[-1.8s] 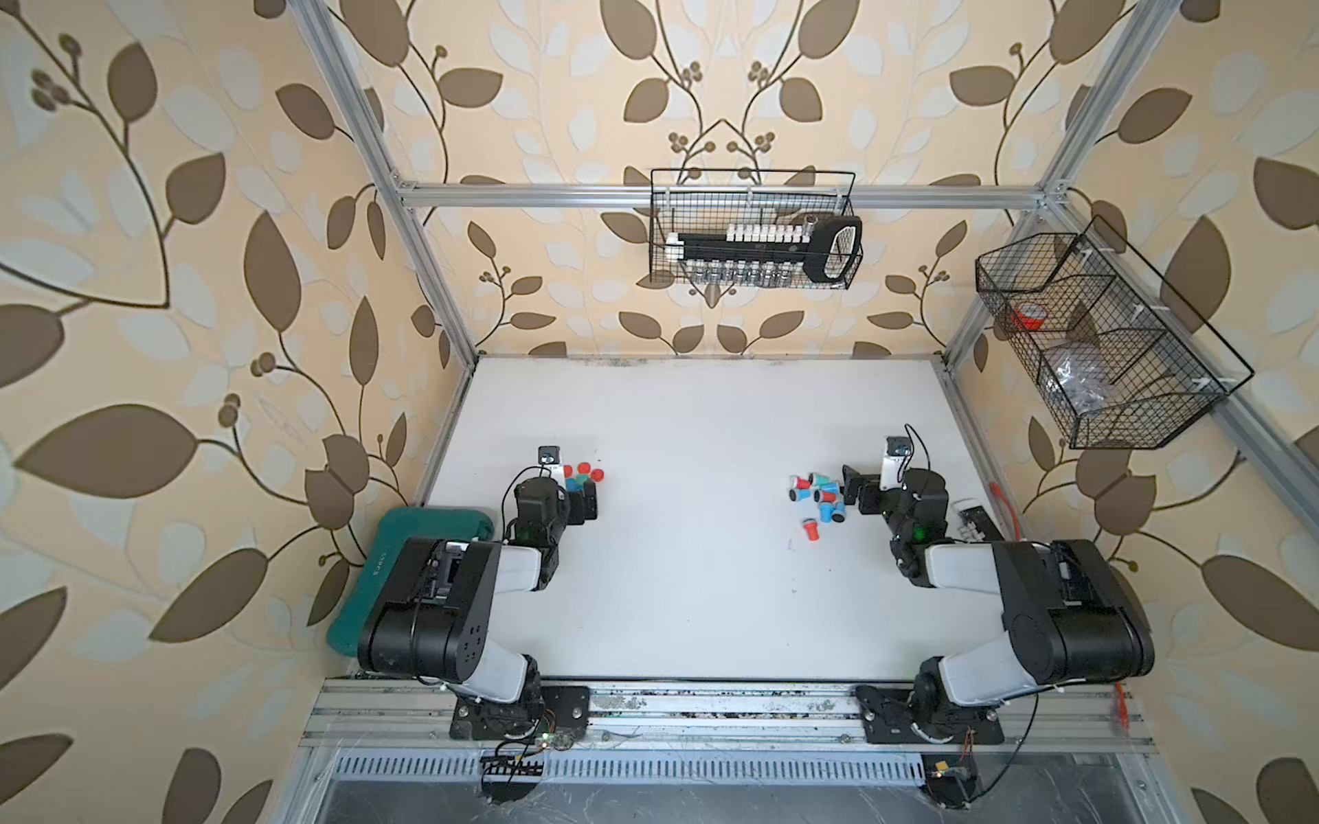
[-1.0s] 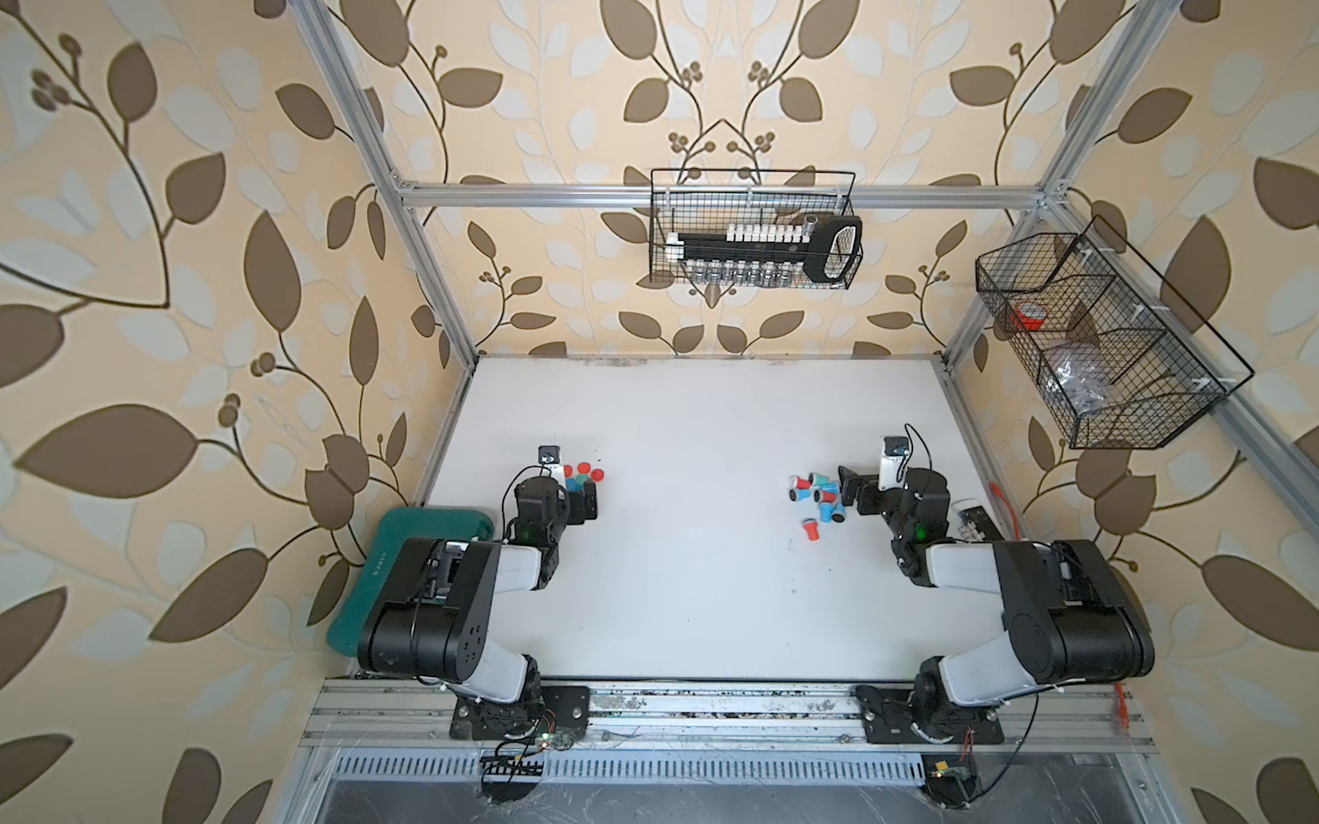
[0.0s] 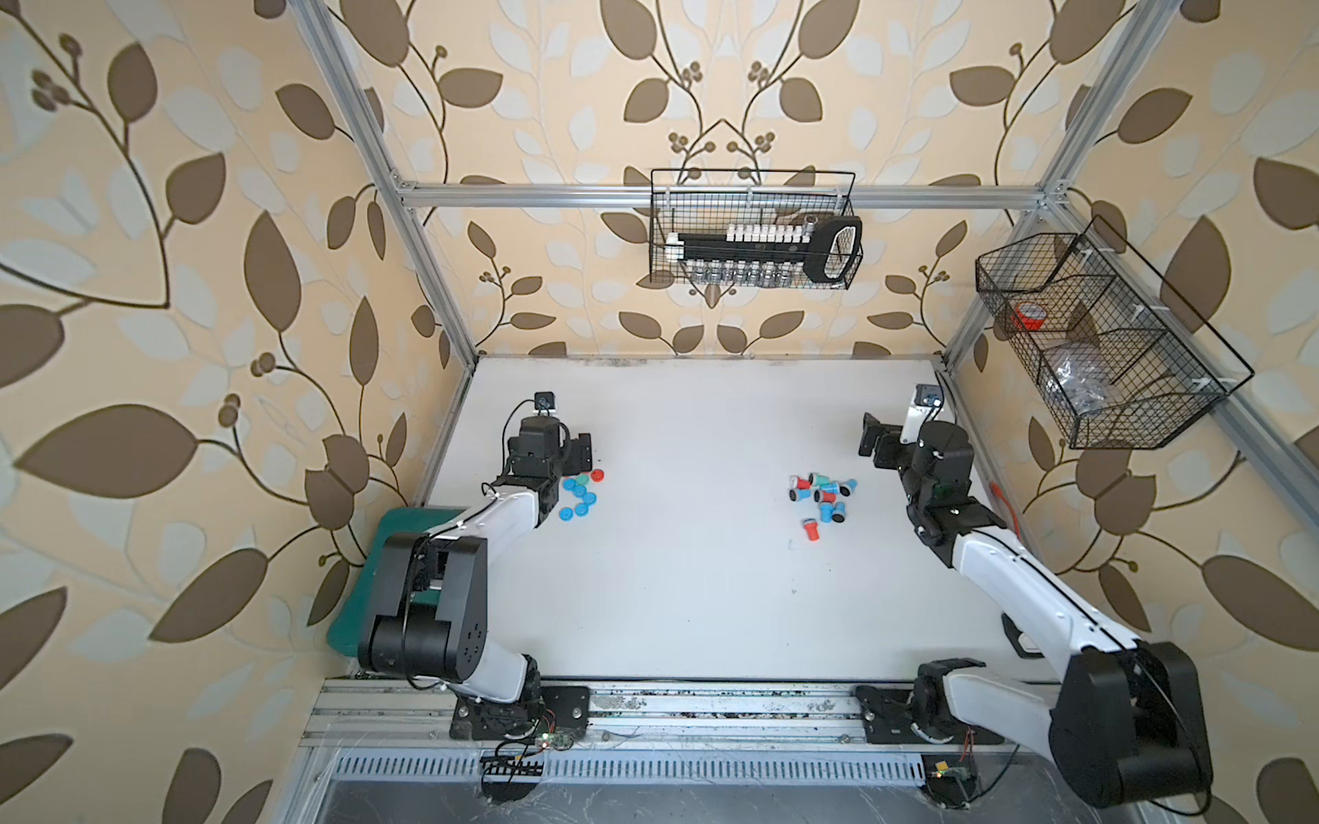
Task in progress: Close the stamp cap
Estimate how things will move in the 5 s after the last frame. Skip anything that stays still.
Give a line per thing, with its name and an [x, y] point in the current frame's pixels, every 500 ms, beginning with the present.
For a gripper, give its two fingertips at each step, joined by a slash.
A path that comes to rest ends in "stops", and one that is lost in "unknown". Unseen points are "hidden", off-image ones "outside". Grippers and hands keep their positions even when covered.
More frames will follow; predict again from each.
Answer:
robot's left gripper: [531, 443]/[580, 441] [520, 440]/[573, 429] [546, 485]/[585, 468] [553, 494]/[590, 477] [556, 498]/[593, 482] [567, 476]/[595, 465] stops
robot's right gripper: [870, 417]/[926, 422] [869, 417]/[924, 430] [850, 427]/[877, 431] [824, 461]/[842, 463] [808, 461]/[819, 459] [805, 461]/[810, 459] [803, 473]/[812, 469] [798, 473]/[806, 470] [797, 485]/[805, 482] [799, 484]/[809, 480] [806, 494]/[816, 490]

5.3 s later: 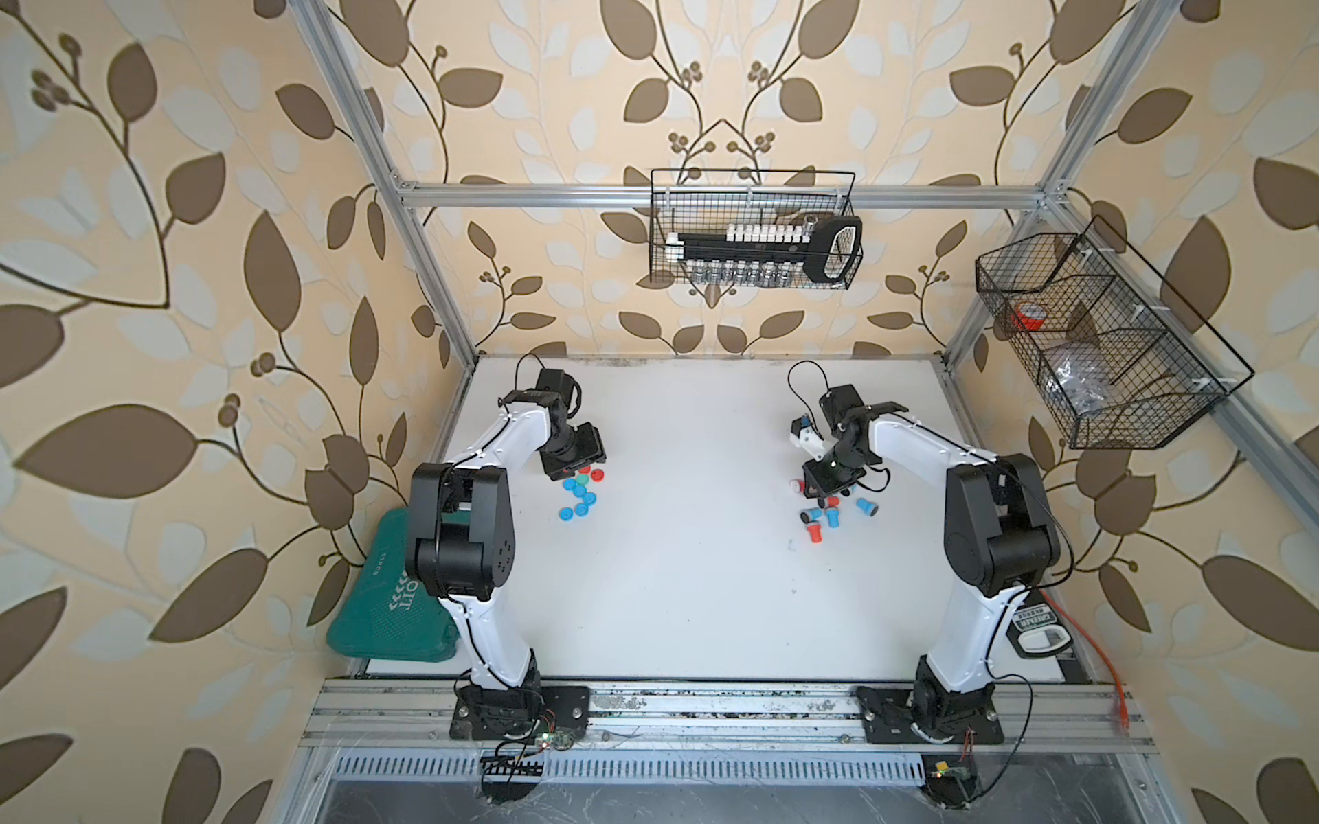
red stamp: [802, 488] hidden [795, 484] [783, 492] [773, 499] [771, 505] [777, 521] [771, 517] [759, 492] [745, 463] [748, 462]
robot's left gripper: [575, 472]/[603, 460] [575, 472]/[603, 460] [574, 476]/[602, 465] [571, 478]/[599, 467] [571, 480]/[599, 468] [570, 481]/[598, 470] [566, 480]/[595, 468] [565, 481]/[593, 469] [563, 470]/[591, 458] [586, 462]/[604, 456] [605, 469]/[617, 465]
robot's right gripper: [807, 494]/[817, 489] [790, 479]/[802, 470] [798, 480]/[813, 469] [785, 496]/[799, 483] [768, 505]/[780, 490] [763, 511]/[774, 498] [774, 527]/[784, 514] [772, 526]/[777, 519] [756, 488]/[759, 485] [749, 469]/[752, 466] [753, 466]/[756, 463]

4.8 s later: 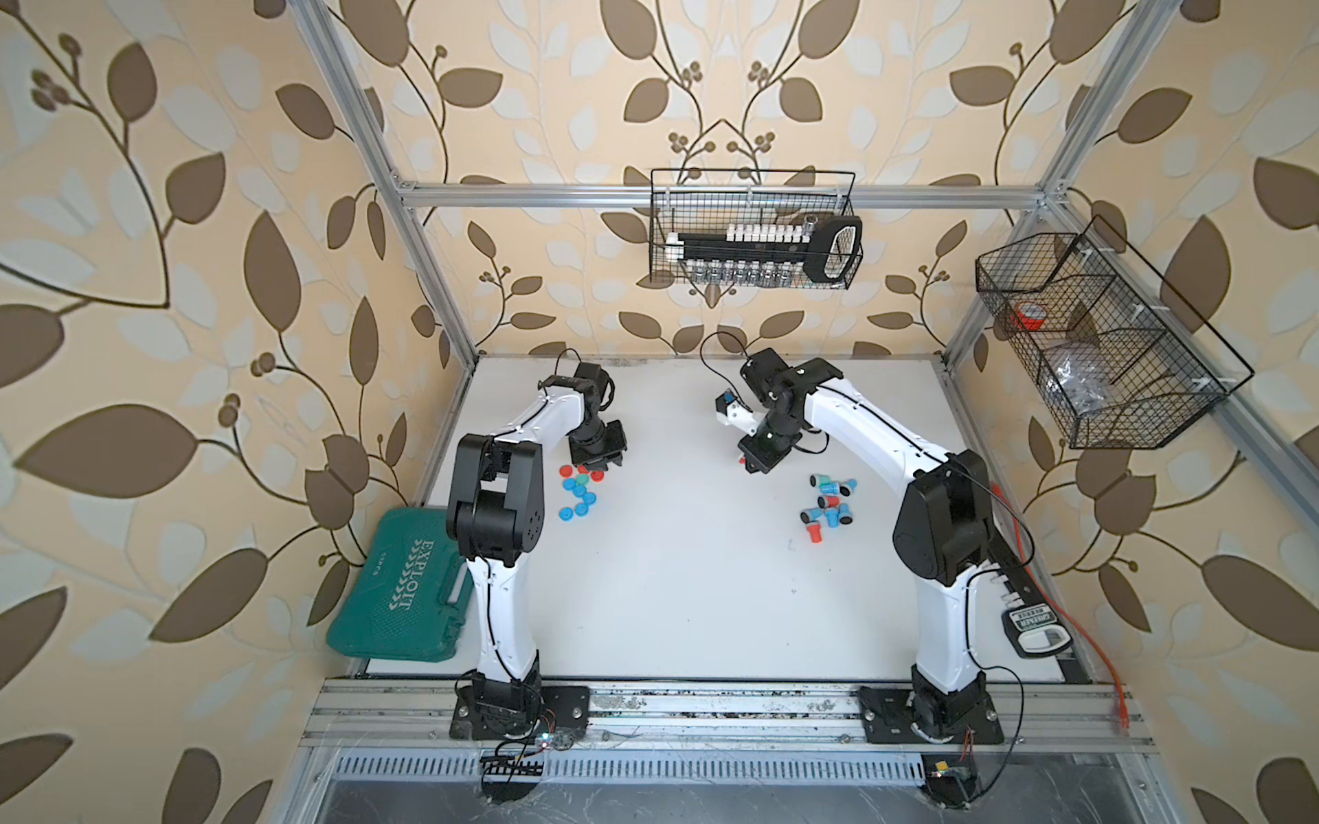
red stamp: [746, 463] [750, 459] [748, 463] [748, 462] [750, 459] [756, 466] [755, 477] [735, 476] [709, 463] [719, 464] [728, 472]
red stamp cap: [598, 476] [598, 476] [598, 476] [606, 476] [643, 488] [683, 494] [675, 494] [670, 494] [670, 494] [674, 500] [686, 524]
robot's left gripper: [607, 467]/[619, 463] [605, 471]/[615, 467] [599, 473]/[608, 470] [600, 476]/[609, 474] [652, 498]/[661, 497] [674, 482]/[687, 478] [674, 499]/[685, 497] [654, 481]/[664, 478] [645, 486]/[654, 483] [665, 493]/[674, 491] [683, 518]/[692, 517]
robot's right gripper: [751, 467]/[754, 465] [754, 466]/[757, 463] [752, 469]/[755, 466] [752, 467]/[754, 465] [754, 465]/[757, 463] [762, 476]/[765, 474] [763, 489]/[767, 487] [732, 489]/[736, 488] [710, 471]/[714, 472] [720, 470]/[724, 471] [732, 474]/[737, 475]

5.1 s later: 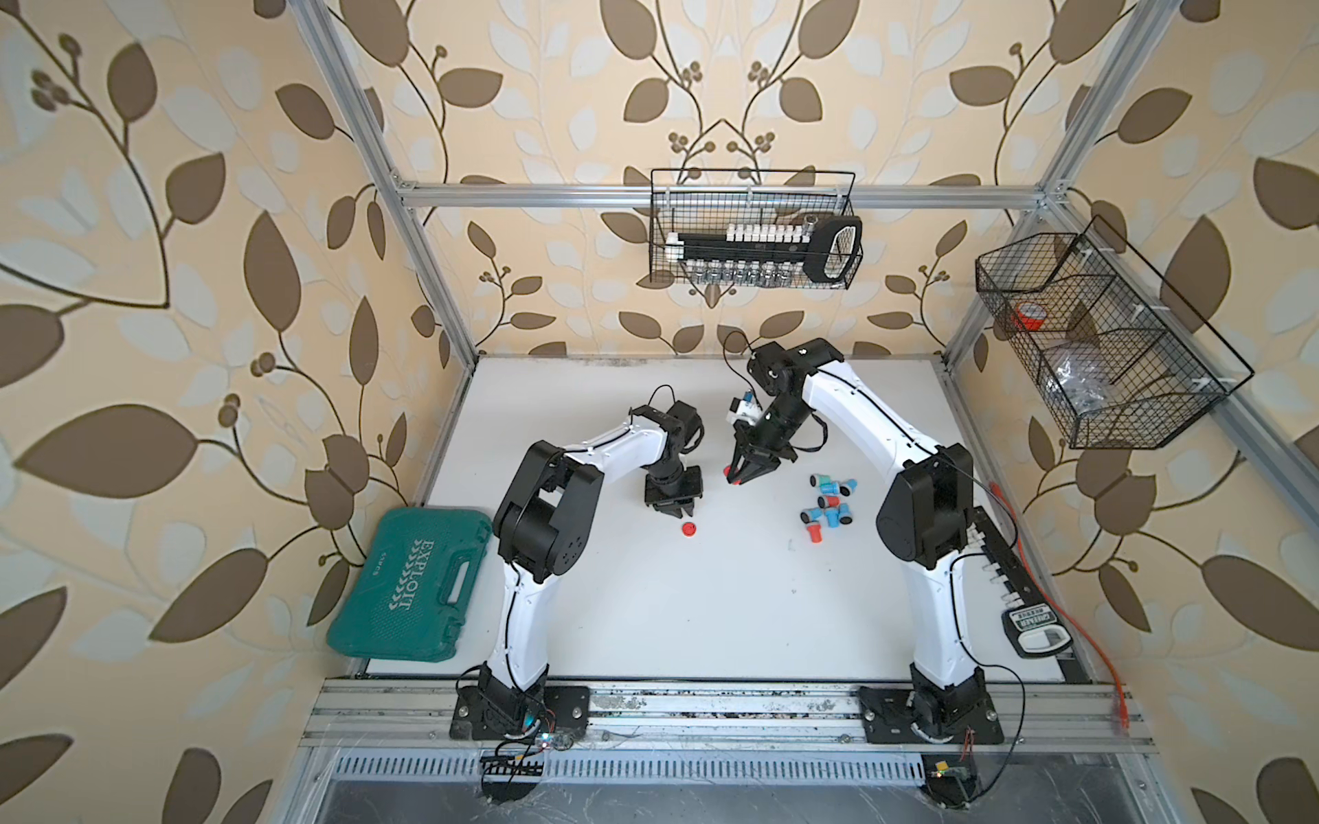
red stamp: [730, 474] [715, 517] [696, 522] [692, 525] [691, 526] [690, 527] [688, 525] [687, 524] stops
robot's left gripper: [681, 514]/[690, 512] [626, 472]/[634, 469] [627, 489]/[635, 485] [628, 488]/[636, 484] [626, 487]/[634, 483] [622, 486]/[630, 482] [621, 486]/[629, 482] [619, 488]/[629, 483] [619, 488]/[629, 484] [617, 487]/[628, 483] [610, 465]/[623, 458]
robot's right gripper: [732, 480]/[736, 481] [710, 519]/[714, 521] [692, 521]/[696, 524] [695, 524]/[698, 527] [690, 527]/[694, 530] [690, 527]/[693, 529] [688, 523]/[691, 525] [688, 521]/[694, 525] [688, 519]/[697, 525] [703, 504]/[714, 508] [691, 428]/[715, 418]

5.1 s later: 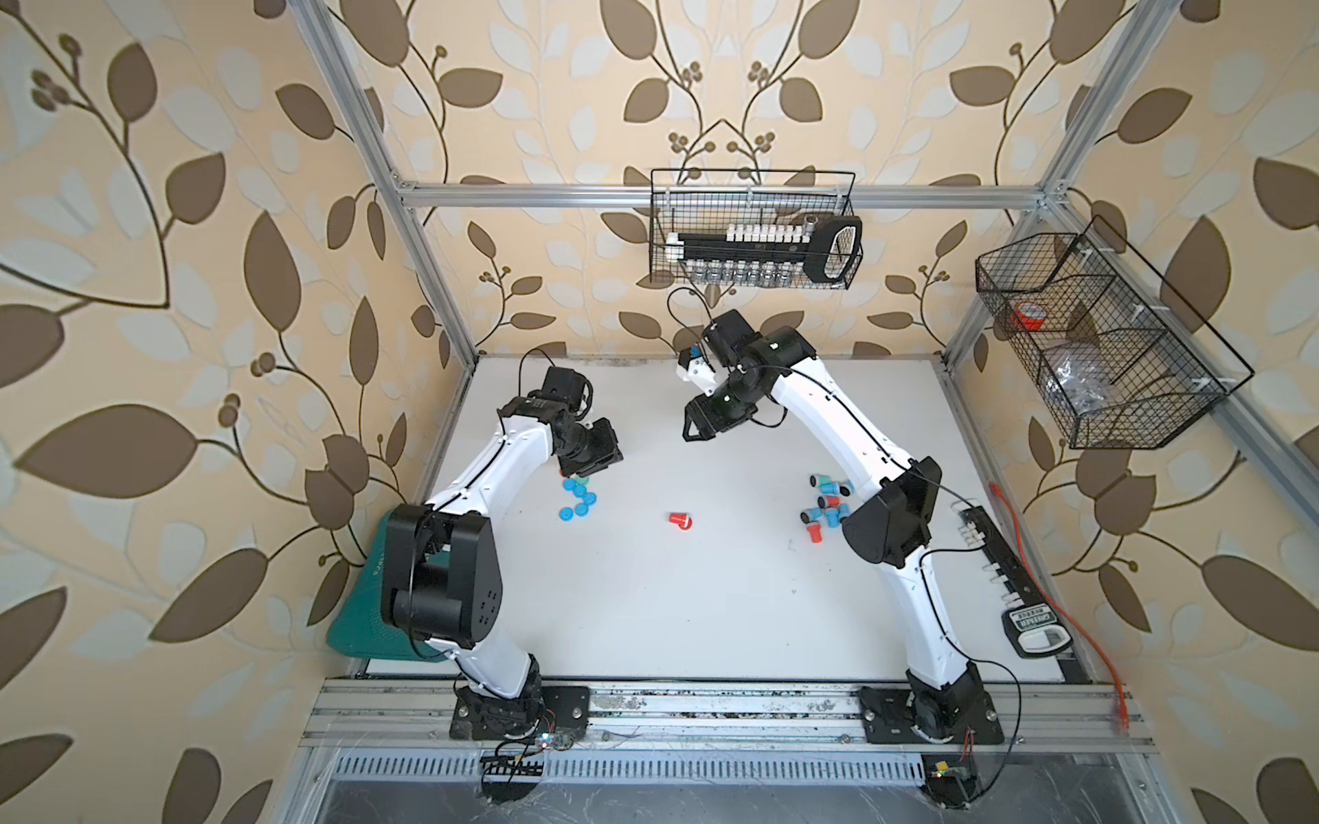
robot's left gripper: [608, 464]/[621, 457] [588, 479]/[601, 471] [586, 491]/[598, 482] [586, 493]/[598, 485] [584, 492]/[596, 484] [585, 492]/[596, 485] [586, 495]/[597, 488] stops
robot's right gripper: [688, 436]/[710, 425] [660, 513]/[673, 488] [667, 524]/[678, 500] [670, 529]/[678, 510] [673, 529]/[680, 514] [672, 527]/[678, 513] [671, 525]/[677, 512] [672, 522]/[676, 514] [668, 510]/[670, 505] [678, 480]/[682, 477] [662, 492]/[667, 489]

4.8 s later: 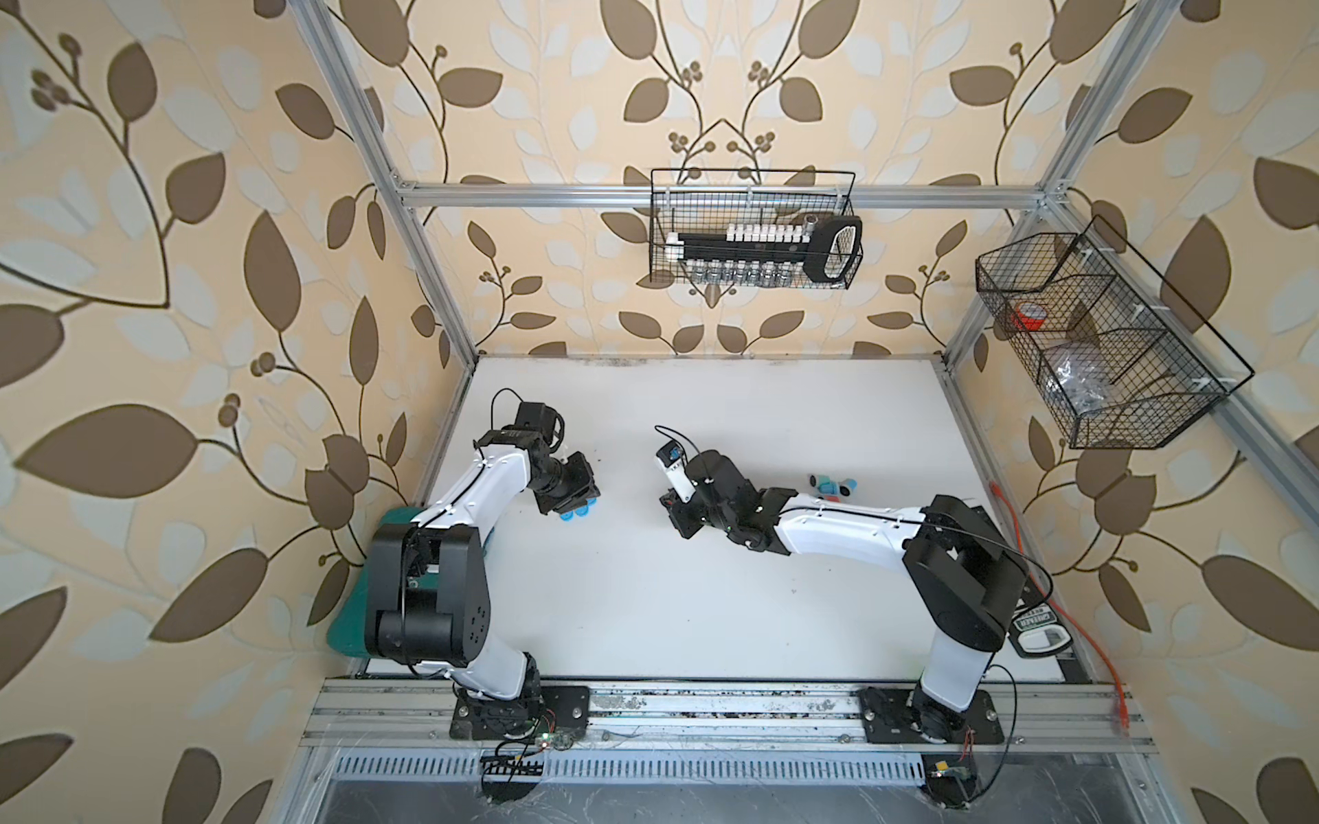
robot's left gripper: [586, 500]/[597, 493] [586, 507]/[597, 499] [586, 510]/[597, 502] [586, 512]/[597, 504] [586, 512]/[597, 505] [586, 514]/[597, 507] [586, 517]/[597, 510] stops

